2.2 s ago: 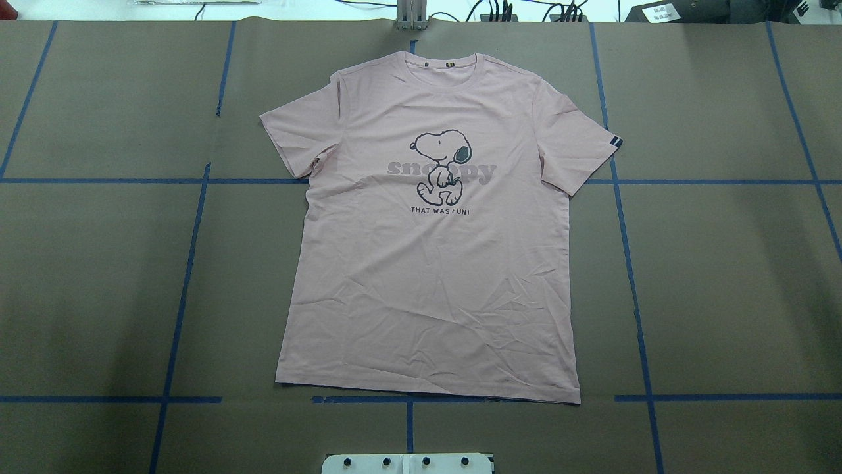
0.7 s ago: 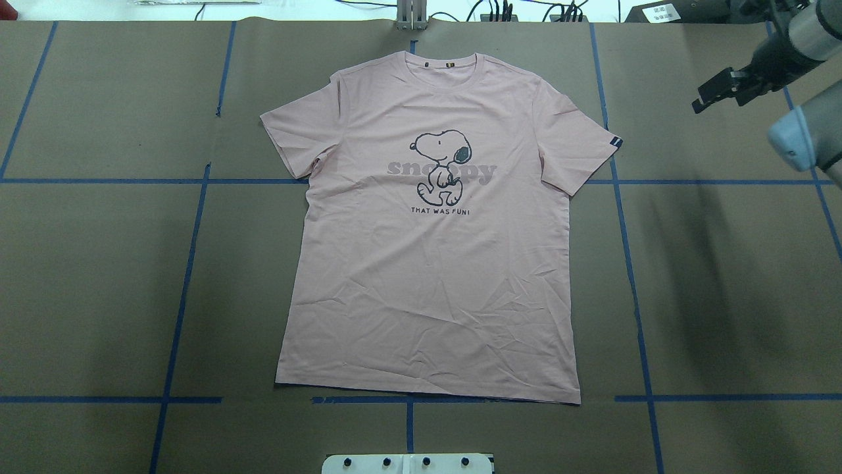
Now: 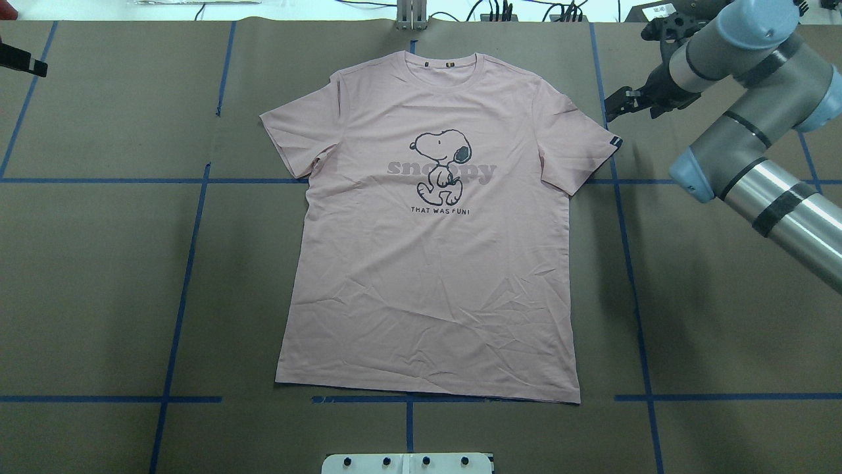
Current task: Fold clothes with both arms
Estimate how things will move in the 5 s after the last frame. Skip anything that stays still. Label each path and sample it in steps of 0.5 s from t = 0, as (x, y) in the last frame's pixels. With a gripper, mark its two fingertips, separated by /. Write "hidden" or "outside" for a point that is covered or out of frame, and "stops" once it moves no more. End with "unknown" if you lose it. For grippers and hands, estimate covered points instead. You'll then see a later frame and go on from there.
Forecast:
robot's left gripper: (2, 60)/(48, 69) (18, 53)/(64, 59) (18, 52)/(64, 58) (18, 52)/(64, 58) (17, 53)/(63, 58) (16, 53)/(63, 59) (17, 53)/(63, 58) (33, 53)/(78, 56) (150, 74)/(196, 68) (226, 102)/(270, 99) (243, 111)/(285, 109)
robot's right gripper: (604, 120)/(645, 117) (594, 141)/(635, 138) (597, 146)/(634, 144) (608, 143)/(613, 142) (581, 124)/(582, 124) (514, 116)/(515, 116) (485, 102)/(487, 102) (464, 102)/(499, 104) (500, 117)/(546, 123) (567, 129)/(617, 129) (577, 123)/(627, 125)

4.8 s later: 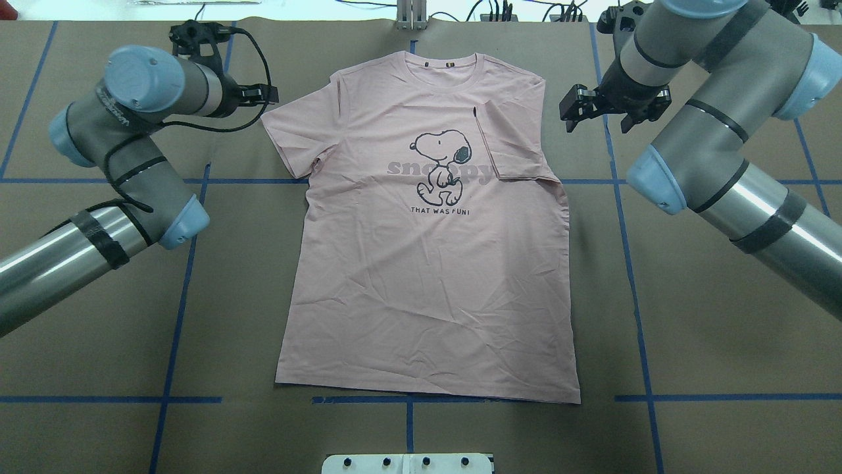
robot's left gripper: (242, 108)/(284, 106) (243, 114)/(283, 113) (248, 119)/(283, 118) (264, 119)/(273, 119) (267, 107)/(267, 107) (249, 97)/(250, 97) (283, 107)/(283, 107) (359, 128)/(359, 128) (387, 123)/(388, 123) (380, 122)/(405, 114) (333, 151)/(380, 140)
robot's right gripper: (576, 125)/(626, 126) (576, 123)/(626, 124) (576, 122)/(626, 124) (576, 120)/(627, 122) (577, 120)/(627, 122) (576, 120)/(627, 122) (576, 120)/(627, 122) (578, 122)/(629, 124) (579, 122)/(629, 124) (578, 123)/(629, 125) (572, 152)/(623, 159)

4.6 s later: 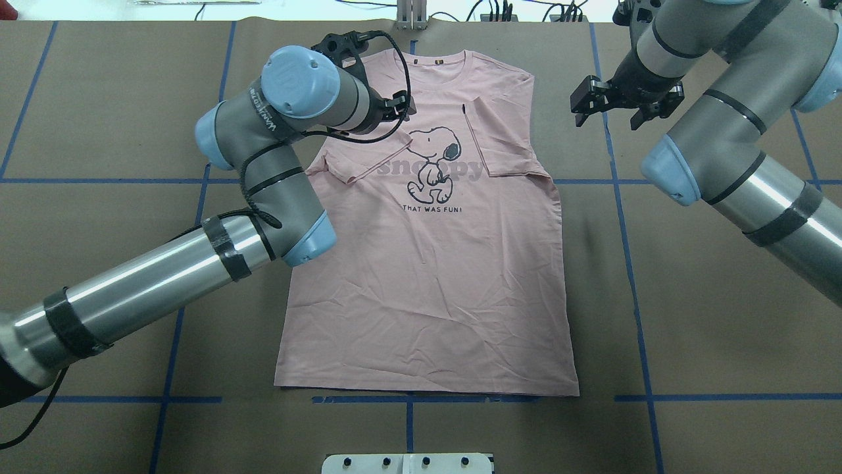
robot's left gripper: (368, 129)/(404, 118) (314, 158)/(362, 149) (263, 175)/(315, 170) (263, 185)/(315, 180) (270, 193)/(322, 188) (272, 195)/(324, 190) stops
robot's right gripper: (577, 124)/(628, 127) (570, 180)/(621, 187) (537, 278)/(588, 286) (524, 342)/(574, 349) (542, 360)/(593, 367) (545, 369)/(596, 375) (549, 374)/(587, 379) (564, 377)/(571, 378) (567, 376)/(567, 376) (551, 375)/(590, 380) (549, 378)/(600, 384)

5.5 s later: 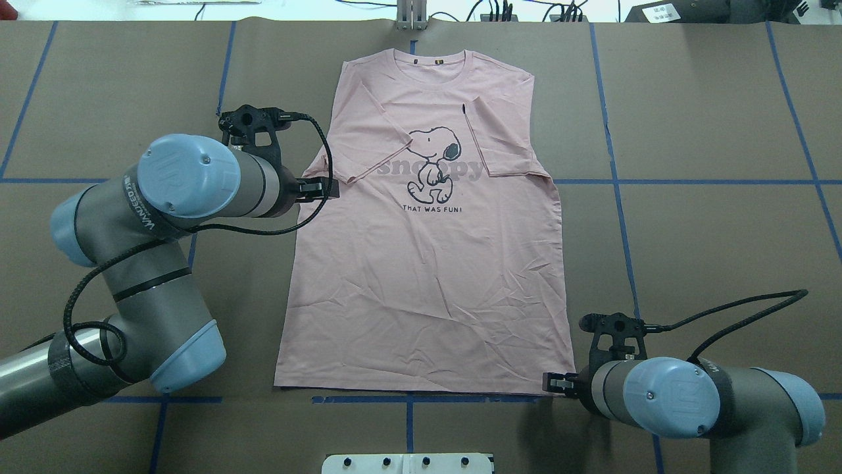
pink Snoopy T-shirt: (430, 236) (432, 236) (434, 236) (434, 236) (434, 236) (434, 236) (434, 236) (434, 236) (434, 236) (434, 236) (430, 259)
robot's left gripper: (277, 197)/(328, 193) (277, 197)/(328, 193) (275, 206)/(326, 200) (284, 308)/(333, 294) (275, 371)/(324, 353) (264, 377)/(313, 359) (269, 382)/(314, 367) (275, 388)/(313, 375) (294, 383)/(299, 381) (294, 382)/(295, 382) (283, 410)/(284, 410)
robot's right gripper: (552, 381)/(595, 386) (567, 383)/(572, 384) (563, 377)/(565, 377) (556, 369)/(557, 369) (554, 368)/(555, 368) (553, 366)/(555, 367) (553, 365)/(555, 366) (553, 365)/(554, 366) (553, 366)/(554, 366) (554, 366)/(555, 366) (553, 391)/(555, 391)

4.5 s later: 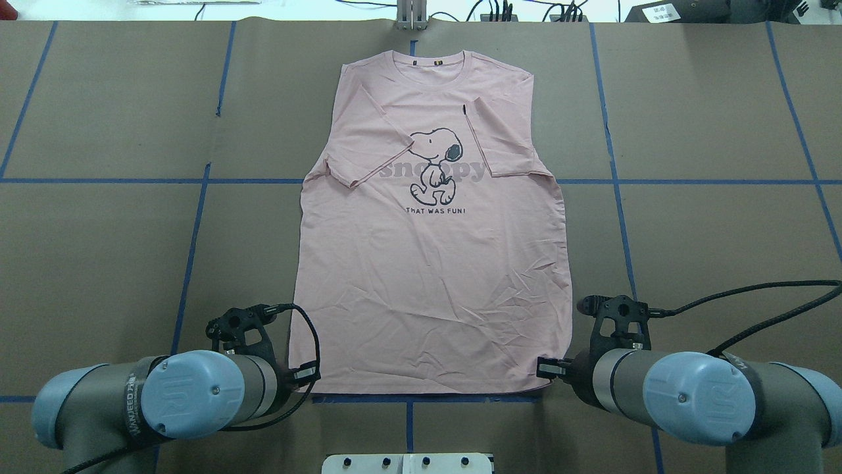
pink Snoopy T-shirt: (434, 236) (430, 260) (425, 284) (421, 308) (420, 258) (420, 230) (420, 218) (421, 207) (420, 199) stops
robot's left gripper: (294, 382)/(295, 382) (283, 411)/(284, 411) (267, 460)/(268, 460) (267, 458)/(268, 458) (272, 352)/(273, 352) (274, 254)/(275, 254) (273, 176)/(274, 176) (276, 163)/(276, 163) (280, 144)/(280, 144) (277, 139)/(278, 139) (280, 136)/(281, 136)
robot's right gripper: (554, 366)/(555, 366) (554, 392)/(556, 392) (591, 442)/(592, 442) (585, 428)/(587, 428) (564, 311)/(566, 311) (548, 198)/(549, 198) (542, 146)/(543, 146) (539, 125)/(540, 125) (522, 113)/(524, 113) (524, 103)/(525, 103) (522, 100)/(523, 100)

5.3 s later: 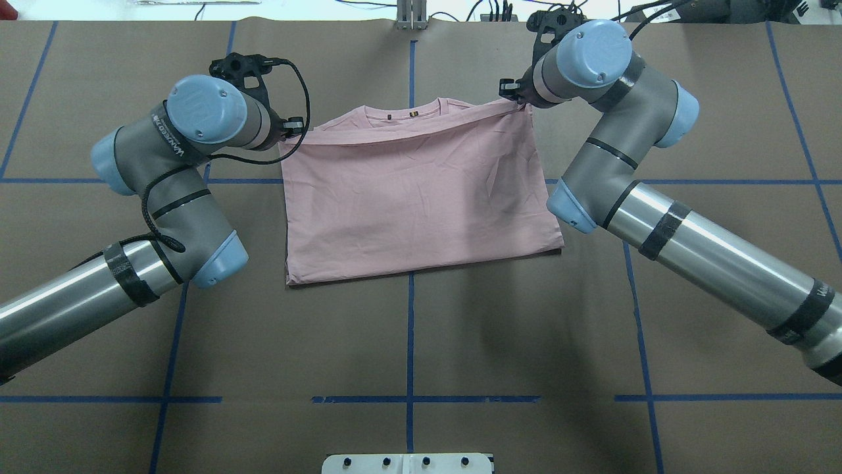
pink Snoopy T-shirt: (418, 194) (418, 194) (418, 194) (418, 194) (418, 194) (420, 196) (442, 230) (463, 265) (483, 298) (489, 313) (488, 313)
robot's left gripper: (281, 135)/(285, 135) (272, 133)/(309, 128) (277, 136)/(323, 128) (278, 138)/(324, 129) (277, 138)/(323, 130) (276, 139)/(323, 130) (275, 139)/(322, 131) (275, 140)/(321, 131) (277, 141)/(323, 133) (298, 168)/(344, 158) (307, 251)/(355, 234)
robot's right gripper: (518, 101)/(523, 102) (511, 122)/(544, 126) (543, 178)/(587, 187) (535, 215)/(580, 222) (529, 231)/(571, 236) (540, 235)/(560, 238) (555, 244)/(555, 244) (569, 343)/(570, 343) (563, 449)/(564, 449) (533, 449)/(566, 446) (523, 347)/(574, 351)

